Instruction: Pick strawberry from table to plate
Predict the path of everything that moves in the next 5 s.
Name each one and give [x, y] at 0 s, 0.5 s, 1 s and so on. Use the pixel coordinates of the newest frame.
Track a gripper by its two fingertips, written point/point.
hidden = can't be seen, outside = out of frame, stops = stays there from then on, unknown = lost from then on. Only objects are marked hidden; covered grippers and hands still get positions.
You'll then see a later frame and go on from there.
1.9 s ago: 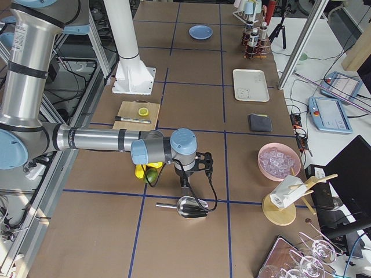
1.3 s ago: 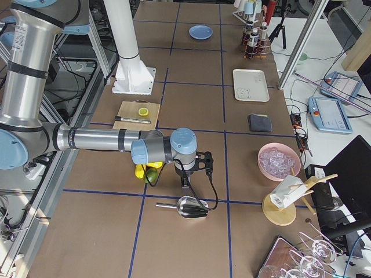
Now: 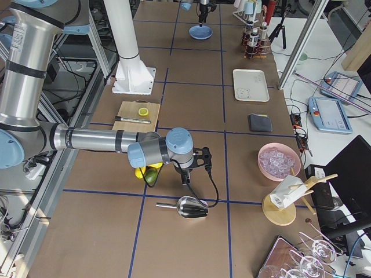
blue plate: [201, 32] [202, 33] [203, 34] [200, 46] [194, 64] [190, 78] [190, 79] [190, 81] stops
robot's left gripper: [203, 24]/[200, 28] [203, 27]/[200, 29] [203, 29]/[203, 29] [206, 38]/[206, 38] [196, 61]/[196, 61] [190, 72]/[190, 73] [191, 75]/[191, 75] [192, 73]/[191, 74] [190, 70]/[190, 71] stops
robot's right gripper: [185, 166]/[187, 185] [185, 166]/[187, 185] [185, 166]/[187, 185] [186, 165]/[188, 184] [187, 164]/[189, 183] [187, 163]/[189, 182] [187, 162]/[189, 181] [189, 159]/[192, 178] [188, 145]/[191, 163] [190, 132]/[192, 148] [189, 137]/[191, 151]

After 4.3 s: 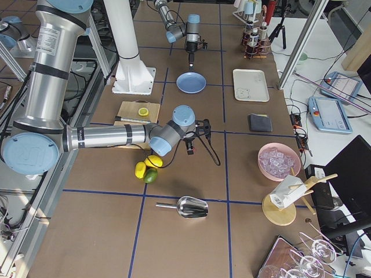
red strawberry: [192, 149] [192, 149] [192, 149] [192, 148] [192, 147] [192, 145] [193, 117] [193, 93] [192, 86] [190, 80] [191, 81]
robot's left gripper: [190, 69]/[190, 71] [190, 69]/[190, 71] [190, 69]/[190, 71] [190, 69]/[191, 70] [191, 69]/[191, 70] [191, 69]/[191, 70] [191, 66]/[191, 67] [199, 56]/[199, 56] [204, 44]/[203, 45] [205, 41]/[204, 43] [205, 41]/[204, 43]
robot's right gripper: [189, 135]/[191, 151] [190, 134]/[192, 148] [188, 141]/[190, 155] [189, 142]/[191, 155] [190, 144]/[192, 154] [191, 142]/[192, 146] [195, 114]/[195, 119] [195, 87]/[193, 91] [189, 75]/[188, 78] [190, 79]/[189, 82] [191, 80]/[189, 83]

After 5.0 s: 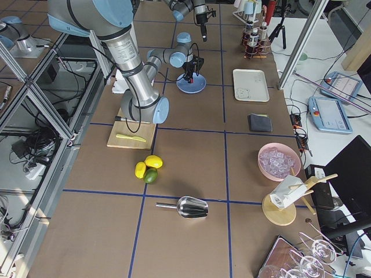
robot's left gripper: [205, 41]/[204, 43] [205, 42]/[204, 43] [205, 42]/[204, 44] [205, 43]/[204, 44] [205, 43]/[204, 44] [205, 43]/[204, 44] [205, 43]/[204, 44] [206, 40]/[204, 42] [212, 25]/[207, 29] [215, 10]/[210, 15] outside/[212, 2]
robot's right gripper: [191, 80]/[189, 83] [193, 80]/[191, 83] [194, 81]/[192, 84] [193, 81]/[192, 84] [193, 81]/[191, 85] [192, 82]/[191, 85] [192, 77]/[188, 85] [193, 78]/[188, 88] [194, 99]/[191, 111] [197, 123]/[197, 137] [194, 146]/[196, 163]

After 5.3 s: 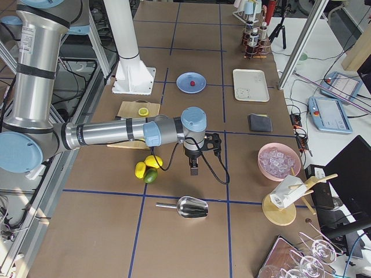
robot's left gripper: outside outside outside stops
robot's right gripper: [192, 154]/[193, 172] [189, 158]/[190, 176] [186, 159]/[187, 178] [185, 162]/[187, 182] [186, 162]/[188, 182] [188, 163]/[190, 183] [188, 165]/[190, 184] stops

